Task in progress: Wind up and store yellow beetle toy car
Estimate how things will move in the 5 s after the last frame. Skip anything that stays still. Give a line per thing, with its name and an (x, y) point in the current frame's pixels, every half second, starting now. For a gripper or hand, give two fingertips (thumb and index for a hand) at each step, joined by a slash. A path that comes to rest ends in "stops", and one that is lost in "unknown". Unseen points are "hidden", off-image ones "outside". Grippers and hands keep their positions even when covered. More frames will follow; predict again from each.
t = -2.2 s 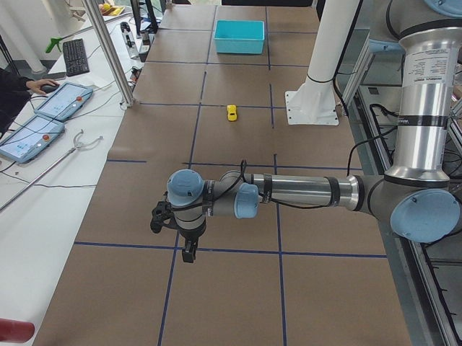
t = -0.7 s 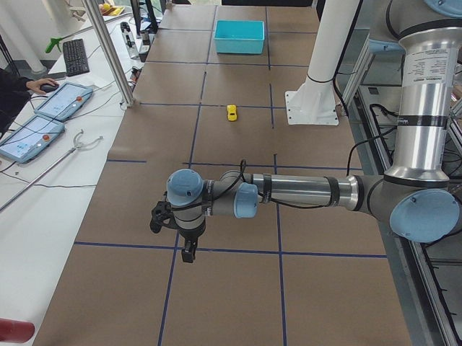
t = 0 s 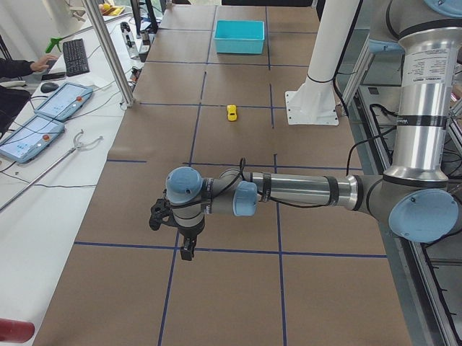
human hand: (49, 66)/(58, 59) (59, 63)/(67, 56) (69, 60)/(75, 53) (58, 75)/(66, 68) (48, 91)/(57, 83) outside outside outside outside outside outside
robot's left gripper: (191, 255)/(198, 229) (189, 227)/(198, 203) (193, 172)/(209, 158) (200, 134)/(220, 131) (214, 114)/(233, 117) (218, 104)/(235, 107) (217, 103)/(234, 104) (224, 104)/(240, 105) (226, 107)/(242, 109) (223, 110)/(239, 111) (222, 110)/(238, 111)

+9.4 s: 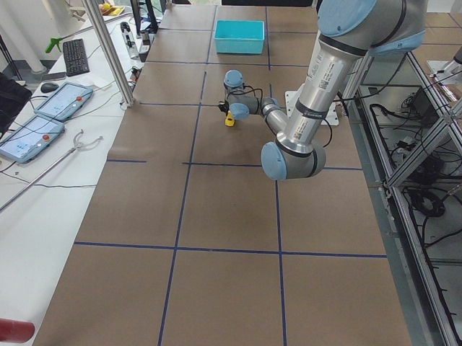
yellow beetle toy car: (230, 118) (229, 126) (228, 133) hidden hidden (238, 92) (239, 79) (241, 65) (243, 58) stops
robot's left gripper: (228, 116)/(235, 118) (228, 121)/(235, 122) (226, 128)/(234, 130) (225, 141)/(233, 143) (219, 147)/(237, 150) (215, 149)/(233, 151) (208, 148)/(227, 145) (205, 155)/(223, 147) (193, 165)/(208, 153) (190, 170)/(196, 153) (196, 206)/(198, 185)
robot's right gripper: (246, 6)/outside (246, 6)/outside (245, 6)/outside (245, 5)/outside (245, 5)/outside (245, 5)/outside (245, 5)/outside (244, 5)/outside (241, 5)/outside (238, 2)/outside outside

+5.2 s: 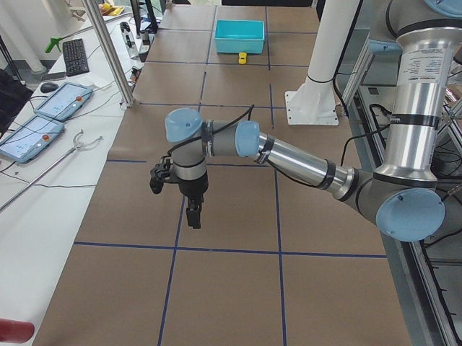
robot's left gripper: (197, 226)/(200, 202) (206, 271)/(209, 242) (210, 279)/(213, 250) (210, 264)/(211, 236) (211, 253)/(212, 227) (213, 253)/(214, 226) (214, 259)/(217, 232) stops
robot's right gripper: (235, 0)/outside (232, 8)/(227, 8) (231, 18)/(224, 17) (232, 31)/(222, 28) (241, 46)/(229, 42) (253, 54)/(240, 51) (257, 57)/(244, 55) (258, 60)/(245, 57) (255, 58)/(242, 56) (253, 60)/(241, 58) (251, 62)/(239, 60)

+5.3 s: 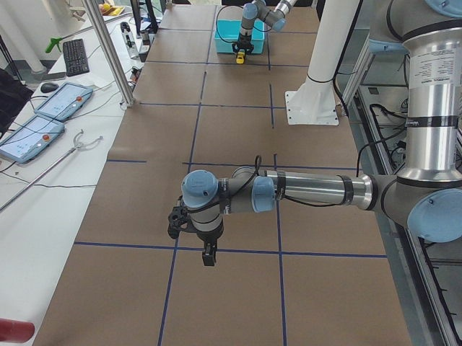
yellow beetle toy car: (240, 57) (240, 45) (239, 34) (239, 29) (240, 33) (240, 36) stops
robot's right gripper: (248, 62)/(238, 61) (245, 57)/(239, 56) (244, 40)/(237, 39) (246, 34)/(239, 33) (246, 39)/(240, 38) (247, 41)/(240, 41) (249, 42)/(240, 41) (251, 39)/(239, 39) (249, 22)/(238, 20) (249, 7)/(241, 3) (248, 2)/outside

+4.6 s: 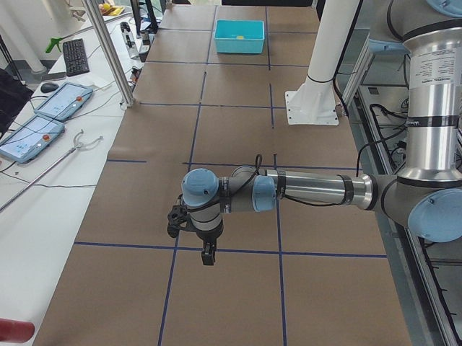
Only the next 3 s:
robot's right gripper: (250, 5)/(243, 1) (247, 2)/outside (246, 2)/outside (247, 5)/outside (242, 6)/(242, 0) stops

